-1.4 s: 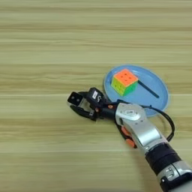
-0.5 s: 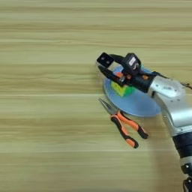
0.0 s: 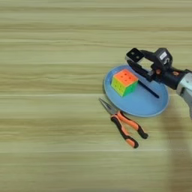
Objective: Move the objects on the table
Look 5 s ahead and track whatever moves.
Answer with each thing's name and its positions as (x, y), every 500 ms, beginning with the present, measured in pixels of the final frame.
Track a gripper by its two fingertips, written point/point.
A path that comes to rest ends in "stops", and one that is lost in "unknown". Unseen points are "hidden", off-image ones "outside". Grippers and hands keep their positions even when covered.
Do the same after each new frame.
small black and silver camera: (135, 56) (141, 63) (147, 69) (151, 75) (151, 79) (150, 83) stops
black robot gripper: (127, 61)/(140, 50) (134, 67)/(146, 57) (140, 74)/(152, 64) (144, 79)/(155, 69) (142, 81)/(154, 71) (140, 84)/(154, 74) (140, 68)/(160, 50) (133, 58)/(155, 38) (133, 89)/(150, 65) (133, 120)/(145, 93) (135, 144)/(143, 113)

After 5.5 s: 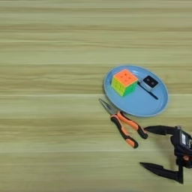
orange and black pliers: (124, 124) (124, 124) (124, 124) (124, 124) (120, 123) (119, 123) (118, 122) (117, 118) (127, 99) (148, 73) (172, 67)
black robot gripper: (140, 163)/(144, 129) (136, 159)/(142, 126) (128, 152)/(135, 121) (124, 148)/(131, 118) (124, 142)/(131, 119) (124, 140)/(131, 119) (124, 139)/(130, 118) (124, 136)/(130, 114) (132, 116)/(141, 98) (148, 88)/(162, 75) (166, 79)/(184, 71)

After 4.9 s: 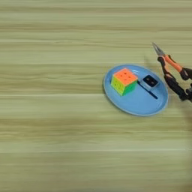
orange and black pliers: (170, 64) (181, 79) (180, 85) stops
black robot gripper: (164, 76)/(182, 68) (176, 90)/(190, 85) (175, 96)/(190, 92) (171, 96)/(190, 86) (168, 74)/(190, 65) (146, 86)/(169, 71) (142, 91)/(163, 73) (138, 95)/(157, 75) (132, 90)/(151, 70) (130, 95)/(147, 75) (129, 104)/(145, 83)

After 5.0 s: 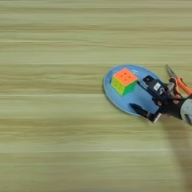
small black and silver camera: (150, 83) hidden hidden (139, 106) (131, 111) hidden (116, 132) (109, 135) (104, 134) stops
blue plate: (136, 90) (135, 96) (133, 104) (123, 114) (110, 120) (102, 127) (95, 133) (88, 135) (83, 135) stops
Rubik's cube: (124, 82) (124, 87) (120, 95) (107, 104) (93, 112) (84, 119) (77, 122) (70, 123) (65, 123) (64, 123) (63, 123)
black pen: (145, 88) hidden hidden (131, 108) (120, 117) (113, 126) (107, 133) (100, 136) (95, 134) stops
black robot gripper: (129, 104)/(145, 83) (126, 111)/(140, 88) (120, 120)/(131, 93) (106, 130)/(116, 99) (89, 136)/(99, 102) (78, 141)/(86, 105) (68, 144)/(77, 108) (57, 143)/(66, 109) (47, 141)/(55, 109) (49, 141)/(56, 109) (53, 145)/(61, 110)

